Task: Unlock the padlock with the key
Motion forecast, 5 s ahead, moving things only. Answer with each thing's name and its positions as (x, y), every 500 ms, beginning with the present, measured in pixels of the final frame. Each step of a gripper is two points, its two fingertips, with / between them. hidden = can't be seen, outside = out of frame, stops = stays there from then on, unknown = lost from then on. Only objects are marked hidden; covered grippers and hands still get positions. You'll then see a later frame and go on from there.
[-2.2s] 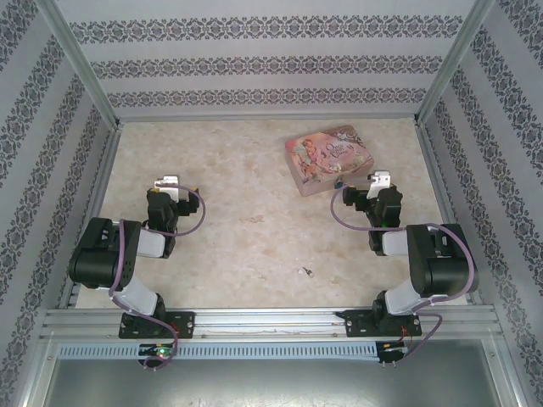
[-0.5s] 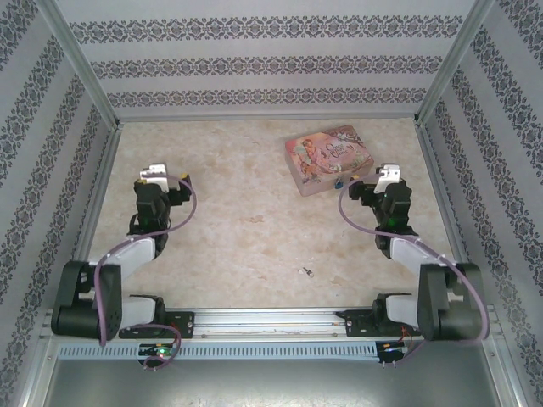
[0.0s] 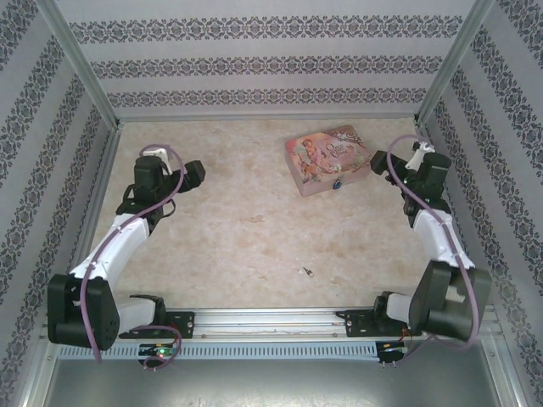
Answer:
pink illustrated tin box: (328, 159) (328, 159) (328, 159) (323, 161) (307, 167) (289, 175) stops
small blue padlock: (338, 184) (338, 184) (338, 184) (330, 187) (307, 193) (280, 200) stops
robot's left gripper: (172, 174)/(198, 166) (238, 182)/(261, 176) (281, 178)/(302, 173) (289, 174)/(309, 168) (268, 174)/(289, 167) (248, 172)/(270, 164) (237, 168)/(259, 159) (220, 190)/(243, 182) (218, 201)/(241, 192) stops
robot's right gripper: (378, 155)/(401, 167) (371, 151)/(388, 166) (357, 145)/(374, 159) (345, 151)/(362, 162) (324, 171)/(342, 179) (300, 191)/(319, 196) (307, 200)/(330, 205) (311, 237)/(330, 240) (308, 273)/(319, 272) (306, 271)/(313, 270) (309, 272)/(310, 271)

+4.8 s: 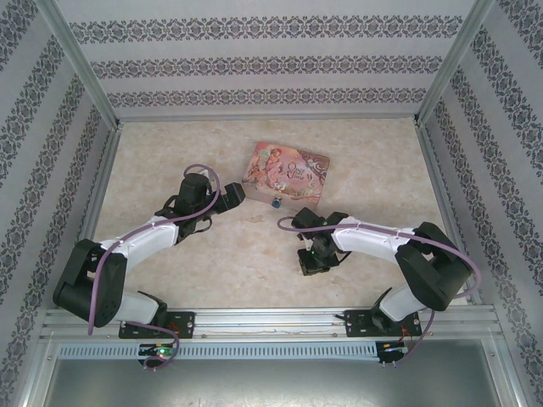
small silver key: hidden hidden (296, 224) (287, 192) (283, 189) (282, 189) (282, 187) (283, 185) (285, 183) (284, 181) (276, 180)
robot's left gripper: (218, 201)/(241, 191) (218, 195)/(241, 187) (235, 166)/(252, 164) (264, 169)/(271, 168) (284, 180)/(288, 179) (288, 178)/(289, 178) (289, 176)/(289, 176) (289, 175)/(289, 175) (289, 175)/(289, 175) (289, 173)/(289, 173) (271, 167)/(279, 168)
robot's right gripper: (308, 273)/(312, 272) (308, 268)/(308, 268) (299, 224)/(299, 224) (290, 191)/(290, 191) (287, 191)/(287, 191) (287, 191)/(287, 191) (285, 189)/(289, 188) (283, 190)/(285, 189) (285, 187)/(288, 187) (288, 186)/(288, 186) (291, 192)/(291, 192)

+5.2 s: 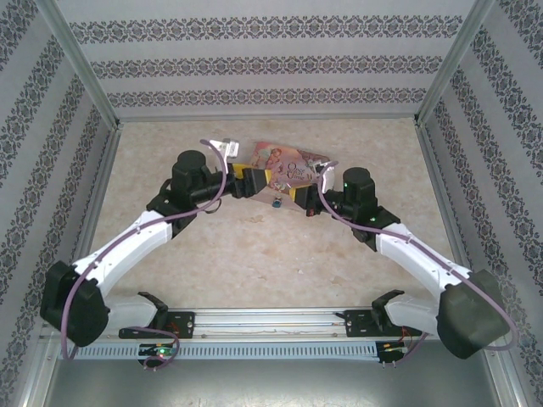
robot's left gripper: (254, 169)/(270, 173) (231, 192)/(253, 198) (234, 201)/(255, 205) (242, 204)/(260, 209) (248, 208)/(263, 212) (255, 209)/(268, 212) (259, 204)/(271, 207) (263, 203)/(274, 206) (265, 204)/(275, 206) (267, 205)/(274, 207) (267, 205)/(277, 209)
robot's right gripper: (291, 191)/(291, 191) (290, 184)/(290, 184) (287, 183)/(287, 183) (286, 185)/(286, 185) (280, 188)/(280, 188) stops

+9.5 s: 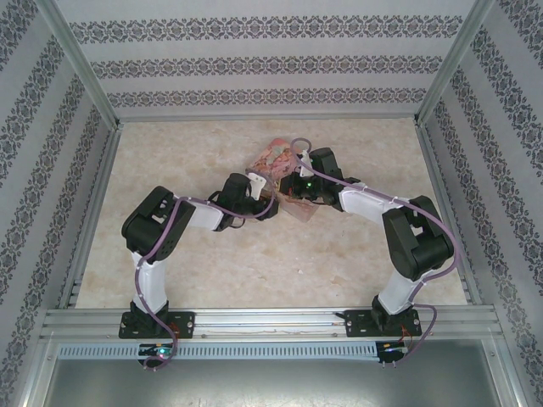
pink illustrated tin box: (288, 180) (288, 178) (288, 176) (288, 176) (288, 176) (288, 176) (284, 179) (277, 184) (274, 186) stops
small blue padlock: hidden hidden hidden (275, 198) (274, 197) (273, 197) (270, 201) (264, 207) stops
robot's left gripper: (271, 202)/(278, 205) (273, 201)/(277, 203) (271, 202)/(278, 205) (257, 198)/(270, 205) (239, 192)/(257, 201) (234, 192)/(253, 201) (219, 182)/(242, 191) (215, 184)/(238, 192) (217, 191)/(240, 201) (234, 209)/(253, 217) (249, 209)/(266, 216)
robot's right gripper: (279, 187)/(279, 187) (282, 187)/(282, 187) (288, 196)/(288, 196) (279, 178)/(279, 178) (268, 166)/(268, 166) (266, 170)/(266, 170) (261, 174)/(261, 174) (253, 182)/(253, 182) (253, 183)/(253, 183) (278, 193)/(278, 193) (279, 193)/(279, 193)

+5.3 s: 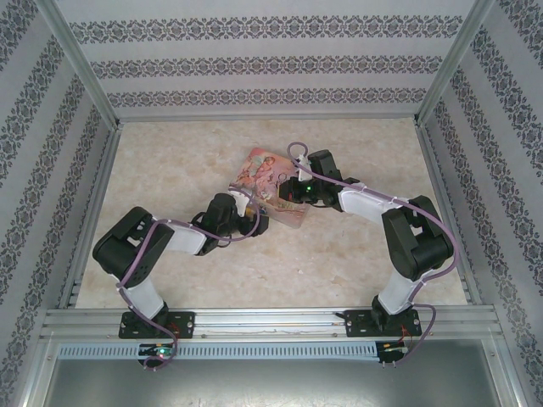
pink illustrated tin box: (273, 187) (274, 186) (275, 186) (276, 185) (277, 185) (278, 185) (284, 183) (286, 182) stops
robot's left gripper: (251, 211)/(267, 218) (253, 212)/(268, 217) (256, 211)/(269, 216) (260, 210)/(269, 213) (263, 211)/(270, 213) (265, 211)/(272, 213) (270, 210)/(276, 210) (273, 209)/(279, 208) (276, 207)/(280, 205) (278, 205)/(282, 203) (280, 202)/(284, 200)
robot's right gripper: (279, 193)/(279, 193) (279, 193)/(279, 193) (279, 193)/(279, 193) (280, 194)/(280, 194) (282, 189)/(282, 189) (296, 202)/(296, 202) (295, 230)/(295, 230) (287, 228)/(287, 228) (289, 223)/(289, 223) (290, 219)/(290, 219) (288, 213)/(288, 213)

